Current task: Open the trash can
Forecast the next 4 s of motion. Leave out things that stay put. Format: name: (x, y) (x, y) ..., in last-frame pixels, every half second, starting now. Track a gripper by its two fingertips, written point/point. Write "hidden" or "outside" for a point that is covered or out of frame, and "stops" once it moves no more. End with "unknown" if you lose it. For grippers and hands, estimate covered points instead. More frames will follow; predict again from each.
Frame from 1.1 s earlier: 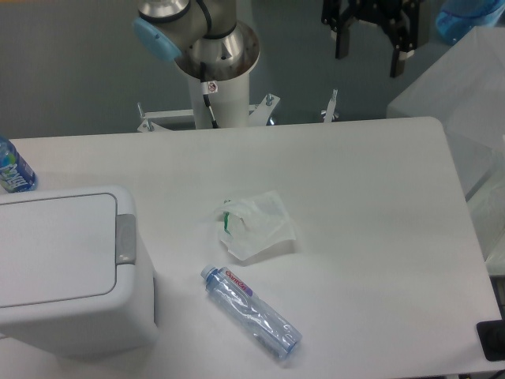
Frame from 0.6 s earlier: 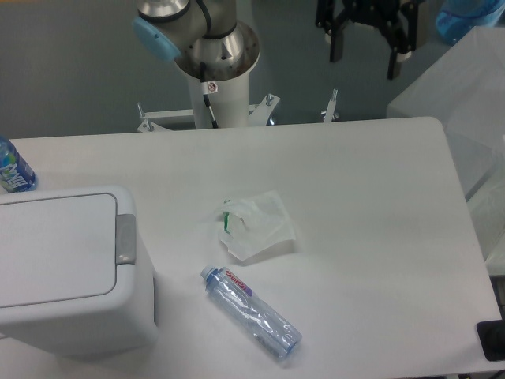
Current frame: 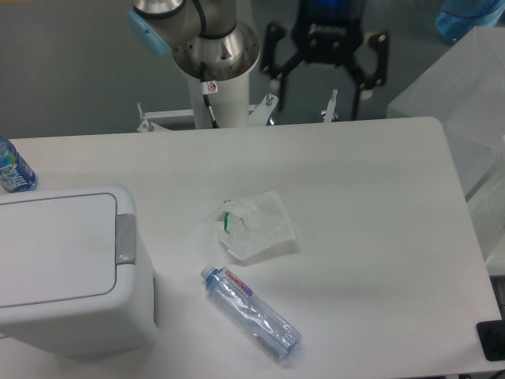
gripper: (356, 115)/(288, 107) (271, 174)/(203, 166) (209, 234)/(143, 223) (195, 243)/(131, 232) (187, 245)/(124, 233) (188, 250)/(126, 239) (189, 252)/(128, 241) stops

